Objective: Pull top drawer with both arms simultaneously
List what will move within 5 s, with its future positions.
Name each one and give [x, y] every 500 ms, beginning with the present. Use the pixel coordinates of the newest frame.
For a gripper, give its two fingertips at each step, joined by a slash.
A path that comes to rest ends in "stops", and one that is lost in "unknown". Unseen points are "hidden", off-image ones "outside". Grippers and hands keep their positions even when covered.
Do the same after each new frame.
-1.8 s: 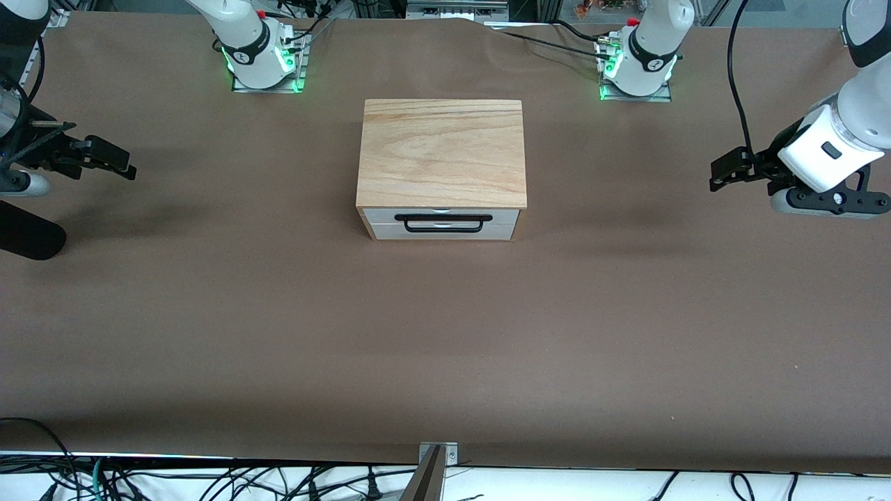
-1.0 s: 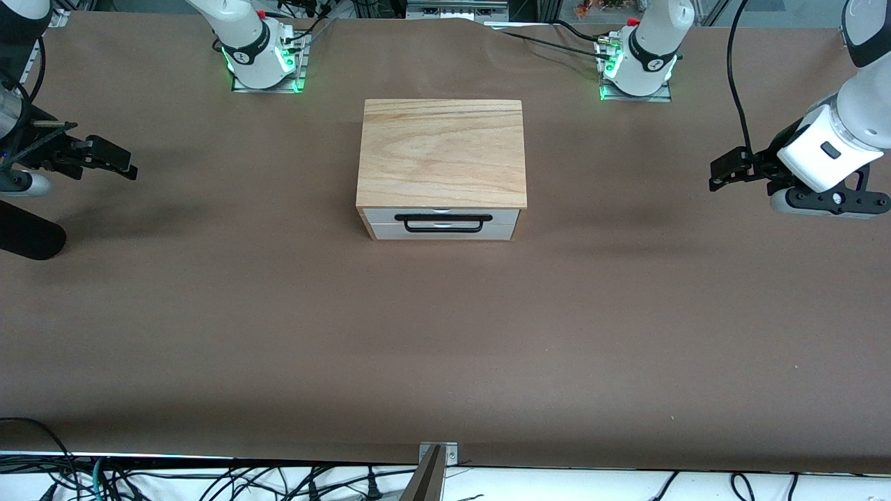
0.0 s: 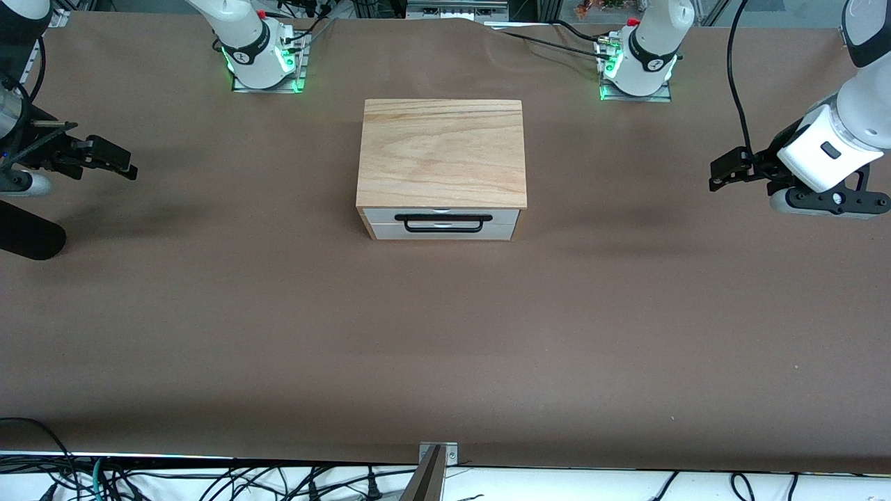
robot's left gripper: [712, 185]/[765, 189] [712, 185]/[765, 189] [711, 186]/[764, 190] [693, 190]/[742, 196] [627, 213]/[663, 219] [580, 232]/[597, 250] [563, 247]/[568, 265] [541, 229]/[543, 243] [521, 222]/[520, 235] [497, 225]/[497, 238] [480, 223]/[482, 235]
robot's right gripper: [83, 174]/[133, 175] [83, 174]/[133, 175] [90, 175]/[140, 175] [113, 177]/[164, 173] [148, 187]/[196, 181] [250, 205]/[280, 197] [323, 240]/[334, 227] [374, 251]/[383, 233] [412, 244]/[418, 231] [415, 235]/[418, 227] [415, 234]/[416, 230]

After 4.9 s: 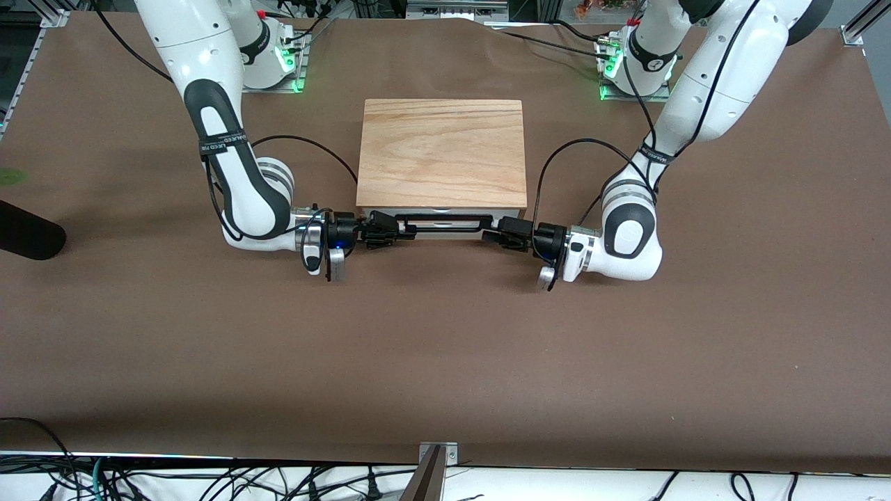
white-front wooden drawer with black handle: [443, 173] [443, 173] [443, 173] [443, 173] [443, 179] [443, 194] [443, 210] [443, 220] [443, 230] stops
robot's left gripper: [481, 223]/[482, 235] [476, 225]/[477, 232] [476, 221]/[476, 227] [476, 222]/[476, 225] [476, 227]/[476, 230] [477, 245]/[477, 248] [477, 264]/[477, 267] [476, 273]/[476, 276] [479, 283]/[480, 285] stops
robot's right gripper: [415, 234]/[416, 230] [414, 234]/[416, 230] [414, 234]/[415, 230] [414, 234]/[415, 230] [414, 240]/[415, 236] [414, 258]/[415, 254] [412, 277]/[413, 274] [411, 285]/[412, 282] [403, 298]/[406, 290] [394, 304]/[398, 289] [393, 304]/[397, 289]

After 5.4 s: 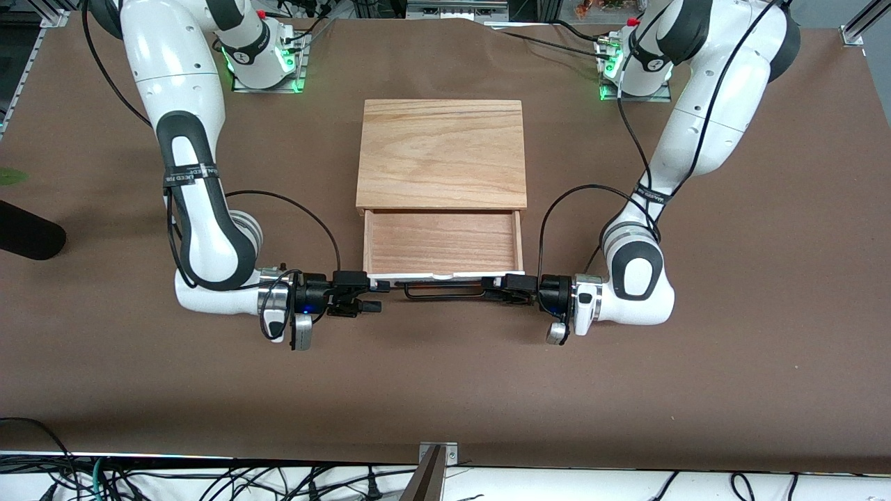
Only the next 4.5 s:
robot's left gripper: [482, 282]/[484, 292] [492, 289]/[496, 300] [540, 282]/[543, 298] [580, 278]/[590, 298] [606, 277]/[623, 301] [648, 274]/[674, 303] [684, 267]/[718, 299] [706, 251]/[755, 277] [707, 225]/[760, 239] [702, 199]/[755, 205]
robot's right gripper: [381, 306]/[389, 287] [338, 316]/[354, 291] [265, 310]/[291, 279] [185, 270]/[228, 248] [139, 226]/[192, 215] [124, 188]/[176, 184] [78, 174]/[135, 173] [71, 171]/[126, 172] stops

